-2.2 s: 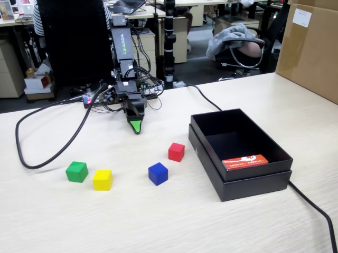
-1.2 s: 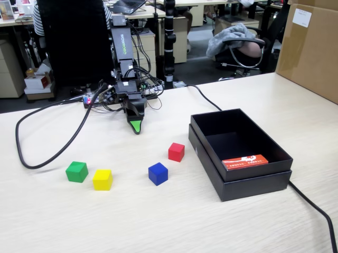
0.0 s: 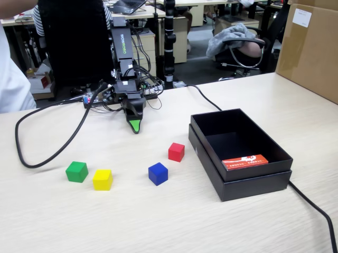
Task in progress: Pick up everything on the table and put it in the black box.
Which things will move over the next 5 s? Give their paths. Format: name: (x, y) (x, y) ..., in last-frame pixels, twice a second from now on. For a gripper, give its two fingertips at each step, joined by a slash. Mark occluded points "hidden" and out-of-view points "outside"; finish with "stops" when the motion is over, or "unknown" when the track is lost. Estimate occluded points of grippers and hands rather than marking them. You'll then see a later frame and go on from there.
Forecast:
green cube: (77, 172) (77, 172) (77, 172) (77, 172) (77, 172) (105, 138) (199, 103) (218, 107) (219, 122) (221, 137) (221, 140)
black robot gripper: (136, 133)/(136, 130) (113, 119)/(106, 118) (87, 129)/(71, 138) (81, 159)/(63, 176) (83, 169)/(70, 183) (107, 140)/(104, 149) (196, 105)/(207, 110) (213, 98)/(227, 100) (211, 99)/(227, 97) (210, 99)/(226, 94) (180, 120)/(187, 122)

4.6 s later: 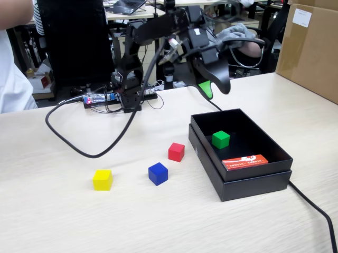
yellow cube: (103, 180) (103, 180) (103, 180) (103, 180) (104, 177) (135, 151) (196, 111) (211, 132) (212, 139) (213, 146) (213, 152)
black robot gripper: (210, 99)/(226, 94) (172, 125)/(177, 128) (134, 151)/(128, 163) (110, 170)/(95, 189) (107, 174)/(94, 192) (134, 152)/(133, 162) (190, 114)/(201, 119) (202, 131)/(212, 139) (187, 126)/(197, 133) (171, 122)/(181, 126) (158, 122)/(168, 126)

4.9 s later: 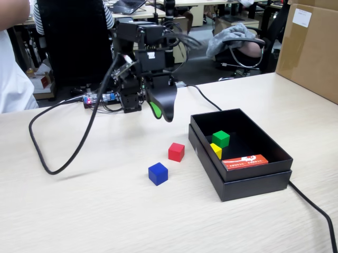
blue cube: (158, 174) (158, 174) (158, 174) (158, 172) (180, 136) (206, 112) (212, 127) (210, 136) (209, 143) stops
black robot gripper: (158, 118)/(169, 121) (158, 137)/(165, 144) (157, 156)/(162, 167) (156, 170)/(159, 183) (176, 137)/(184, 145) (201, 114)/(214, 119) (207, 128)/(219, 135) (204, 125)/(217, 131) (194, 114)/(210, 116) (169, 128)/(176, 137) (172, 146)/(177, 159)

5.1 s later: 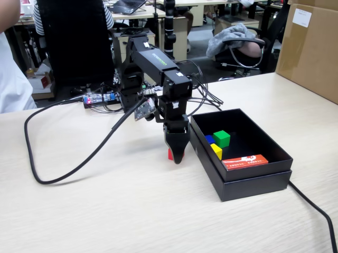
red cube: (176, 152) (176, 152) (176, 152) (184, 134) (191, 115) (211, 125) (214, 129) stops
black robot gripper: (173, 149)/(177, 163) (177, 151)/(182, 164) (175, 151)/(178, 166) (180, 133)/(187, 143) (185, 114)/(196, 121) (205, 124)/(217, 131) (206, 121)/(222, 125) (194, 115)/(211, 114) (152, 114)/(159, 104) (141, 132)/(142, 124) (139, 133)/(140, 129)

